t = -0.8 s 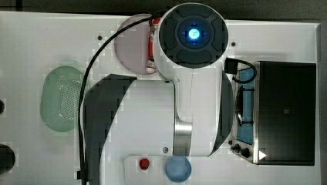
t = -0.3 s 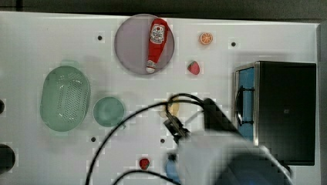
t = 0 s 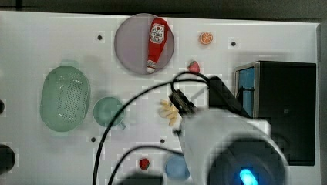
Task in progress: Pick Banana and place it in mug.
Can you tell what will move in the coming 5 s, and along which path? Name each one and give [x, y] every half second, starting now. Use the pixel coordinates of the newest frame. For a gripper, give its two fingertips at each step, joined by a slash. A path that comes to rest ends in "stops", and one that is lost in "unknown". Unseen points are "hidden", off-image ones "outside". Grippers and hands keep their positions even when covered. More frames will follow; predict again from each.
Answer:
peeled yellow banana: [169, 112] hidden hidden hidden hidden hidden hidden [116, 89] hidden hidden hidden
gripper: [204, 133]/[181, 103] [182, 119]/[162, 106] [183, 109]/[163, 101] [180, 114]/[162, 107] [171, 114]/[161, 110] [175, 112]/[166, 109] [163, 94]/[148, 89] [98, 122]/[86, 115] [95, 124]/[85, 118] [109, 121]/[92, 107] [112, 119]/[92, 103]

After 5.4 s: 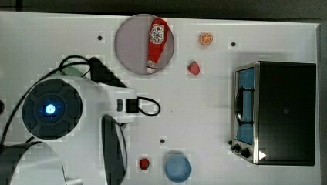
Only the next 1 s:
gripper: [119, 114]/[97, 91] [180, 125]/[159, 95] [201, 127]/[180, 95]

